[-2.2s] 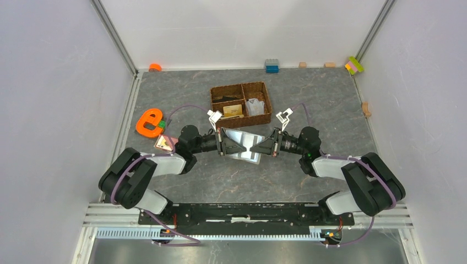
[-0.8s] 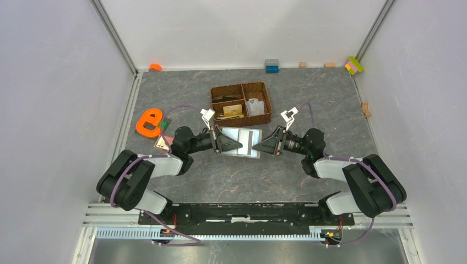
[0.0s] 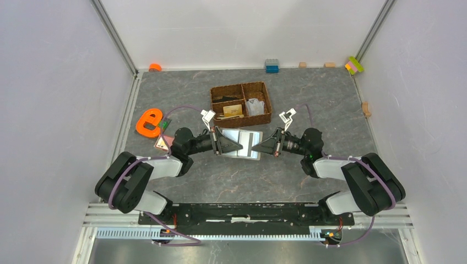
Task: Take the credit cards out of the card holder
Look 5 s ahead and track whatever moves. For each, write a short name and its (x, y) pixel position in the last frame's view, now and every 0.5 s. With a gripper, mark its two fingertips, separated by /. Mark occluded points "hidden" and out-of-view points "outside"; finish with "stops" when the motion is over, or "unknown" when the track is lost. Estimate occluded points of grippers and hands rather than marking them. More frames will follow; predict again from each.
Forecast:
white card with black stripe: (246, 144) (244, 141) (237, 137) (234, 132) (246, 114) (254, 100) (255, 102) (255, 105) stops
robot's left gripper: (242, 146)/(242, 146) (240, 143)/(240, 143) (234, 139)/(234, 139) (228, 136)/(228, 136) (244, 115)/(244, 115) (253, 102)/(253, 102) (255, 94)/(255, 94) (247, 96)/(251, 93) (236, 104)/(243, 101) (230, 136)/(237, 134) (228, 146)/(237, 145)

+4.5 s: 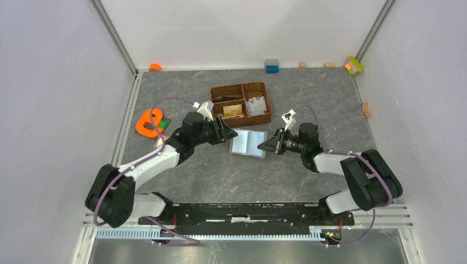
robot's left gripper: (229, 135)/(236, 134) (228, 147)/(237, 146) (236, 151)/(240, 151) (243, 152)/(245, 152) (238, 149)/(240, 149) (233, 144)/(235, 144) (243, 151)/(245, 151) (243, 154)/(244, 154) (243, 154)/(244, 154) (239, 154)/(241, 154) (209, 134)/(224, 136)
robot's right gripper: (259, 146)/(259, 146) (259, 148)/(259, 148) (257, 150)/(261, 149) (248, 153)/(253, 151) (249, 151)/(253, 150) (252, 153)/(252, 153) (253, 150)/(253, 150) (254, 152)/(254, 152) (258, 143)/(258, 143) (263, 143)/(263, 143) (280, 134)/(296, 130)

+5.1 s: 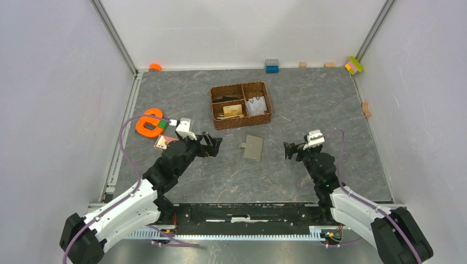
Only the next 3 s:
robot's left gripper: (203, 135)/(220, 137) (193, 133)/(212, 134) (192, 133)/(211, 133) (193, 133)/(212, 134) (190, 128)/(210, 131) (178, 124)/(196, 129) (167, 130)/(186, 131)
robot's right gripper: (285, 141)/(304, 136) (306, 127)/(328, 126) (315, 128)/(337, 129) stops

